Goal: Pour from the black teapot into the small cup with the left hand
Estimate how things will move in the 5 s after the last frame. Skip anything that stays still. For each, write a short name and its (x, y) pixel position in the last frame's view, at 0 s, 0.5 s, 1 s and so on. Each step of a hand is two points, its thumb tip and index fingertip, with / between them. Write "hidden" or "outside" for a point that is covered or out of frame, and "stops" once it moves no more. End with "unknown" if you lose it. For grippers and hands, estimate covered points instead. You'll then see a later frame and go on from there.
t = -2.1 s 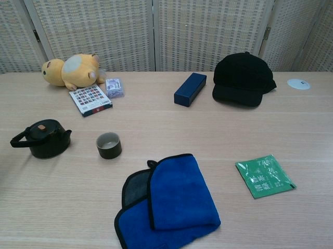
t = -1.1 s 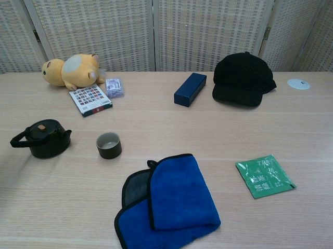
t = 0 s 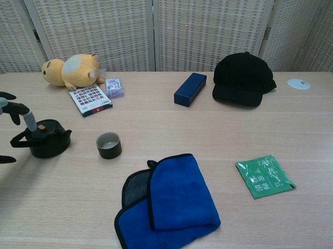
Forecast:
black teapot: (46, 139) (46, 139) (46, 139) (46, 139) (46, 139) (46, 139) (46, 139) (45, 140) (44, 143) (41, 148) (32, 147)
left robot hand: (15, 160)/(33, 130) (21, 163)/(39, 133) (21, 166)/(36, 138) (23, 168)/(37, 141) (25, 170)/(38, 144) (25, 173)/(38, 149) (25, 179)/(36, 155) (27, 180)/(31, 160) (36, 172)/(20, 155) (47, 149)/(13, 144) (48, 118)/(11, 129)

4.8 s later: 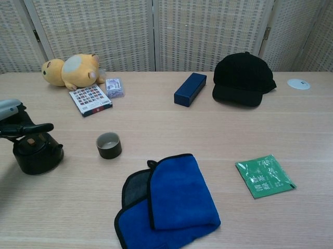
black teapot: (37, 151) (24, 141) (21, 135) (24, 130) (31, 127) (52, 124) (69, 122) (74, 119) (74, 118) (76, 117) (77, 115)
left robot hand: (53, 126)/(15, 138) (42, 106)/(5, 115) (36, 105)/(2, 109) (36, 102)/(1, 105) (48, 102)/(10, 103) (70, 101)/(34, 101) (90, 102)/(55, 101) (98, 106)/(65, 103) (101, 109)/(69, 105) (104, 114)/(73, 109) (106, 117)/(77, 111)

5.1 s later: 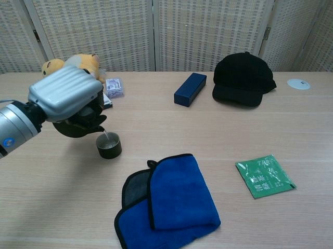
black teapot: (77, 115) (78, 114) (76, 113) (76, 113) (74, 113) (75, 114) (72, 112) (61, 113) (53, 126) (47, 129) (46, 134)
left robot hand: (106, 117)/(77, 112) (107, 117)/(78, 112) (105, 117)/(76, 111) (104, 117)/(75, 111) (103, 115)/(74, 111) (103, 113)/(73, 107) (96, 102)/(65, 98) (78, 94)/(46, 93) (63, 90)/(28, 97) (59, 90)/(23, 102) (57, 98)/(20, 112)

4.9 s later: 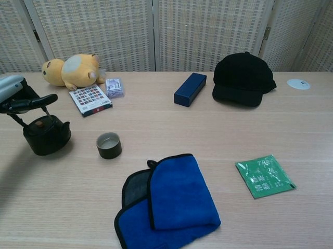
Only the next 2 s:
black teapot: (46, 133) (44, 139) (41, 140) stops
left robot hand: (57, 96)/(20, 110) (58, 106)/(21, 118) (56, 108)/(31, 119) (44, 100)/(34, 97) (16, 108)/(10, 90)

